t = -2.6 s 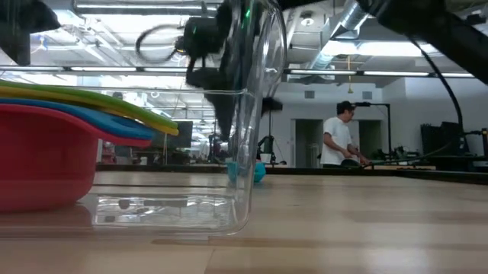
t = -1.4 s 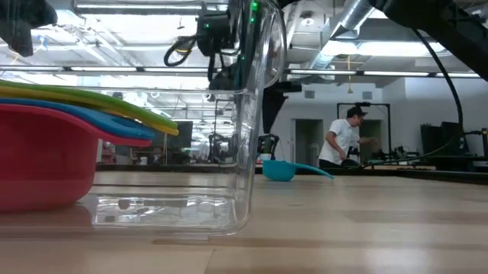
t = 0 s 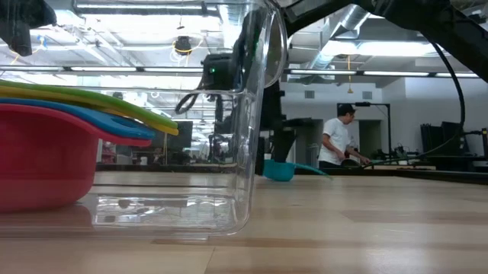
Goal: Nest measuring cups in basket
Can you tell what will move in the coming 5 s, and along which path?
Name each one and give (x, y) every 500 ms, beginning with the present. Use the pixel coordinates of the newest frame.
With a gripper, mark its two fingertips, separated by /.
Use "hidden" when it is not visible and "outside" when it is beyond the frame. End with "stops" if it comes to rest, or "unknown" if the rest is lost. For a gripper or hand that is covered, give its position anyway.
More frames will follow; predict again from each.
teal measuring cup: (288, 170) (270, 156) (242, 116) (181, 0) (142, 6) (63, 30) (39, 38) (50, 101) stops
robot's left gripper: (24, 55)/(24, 55) (25, 53)/(25, 53) (25, 53)/(25, 53) (25, 57)/(25, 57) (24, 57)/(24, 57) (25, 57)/(25, 57) (25, 57)/(25, 57) (23, 57)/(23, 57) outside outside (51, 131)/(46, 131)
robot's right gripper: (259, 174)/(278, 172) (258, 177)/(264, 177) (200, 108)/(201, 108) outside outside outside outside outside outside outside outside

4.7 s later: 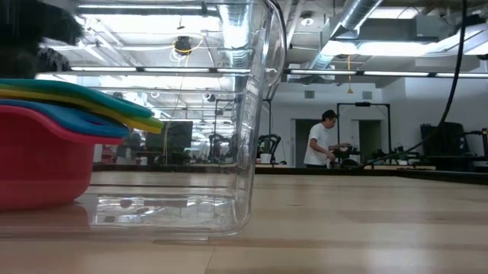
orange measuring cup: hidden hidden hidden hidden (95, 104) (97, 23) (45, 42) (47, 91) stops
robot's left gripper: (14, 110)/(5, 109) (39, 144)/(33, 150) outside outside (120, 115)/(120, 115) (83, 27)/(82, 27) outside (22, 62)/outside (98, 0)/outside (59, 26)/(39, 21) (56, 25)/(35, 19)

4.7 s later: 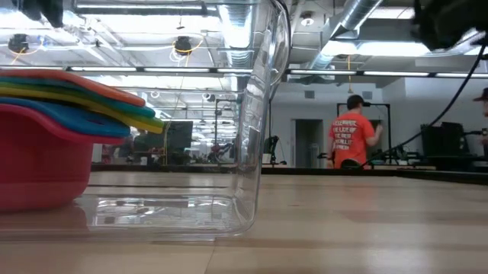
purple measuring cup: hidden hidden hidden hidden hidden (356, 90) (245, 45) (133, 0) (100, 29) (89, 33) (80, 20)
robot's left gripper: (56, 28)/(36, 22) (56, 25)/(35, 19) (54, 25)/(32, 19) (44, 25)/(20, 17) (43, 26)/(20, 18) (32, 30)/(9, 24) (3, 18)/outside outside stops
robot's right gripper: outside outside outside outside outside (328, 73)/(328, 73) outside outside outside outside outside

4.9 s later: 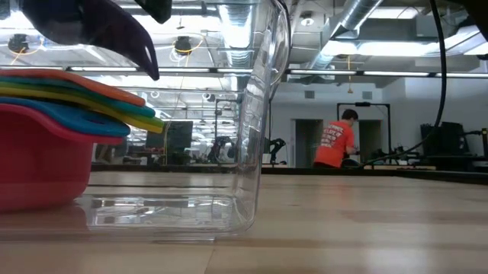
purple measuring cup: (80, 21) (78, 17) (42, 42) (47, 62) (52, 81) (53, 85) stops
robot's left gripper: outside outside outside outside outside outside outside (96, 26)/(81, 11) (121, 73)/(114, 63) (128, 66)/(122, 57) (128, 74)/(123, 64)
robot's right gripper: outside outside outside outside outside outside outside outside (432, 12)/(420, 22) (413, 58)/(404, 65) (406, 55)/(398, 61)

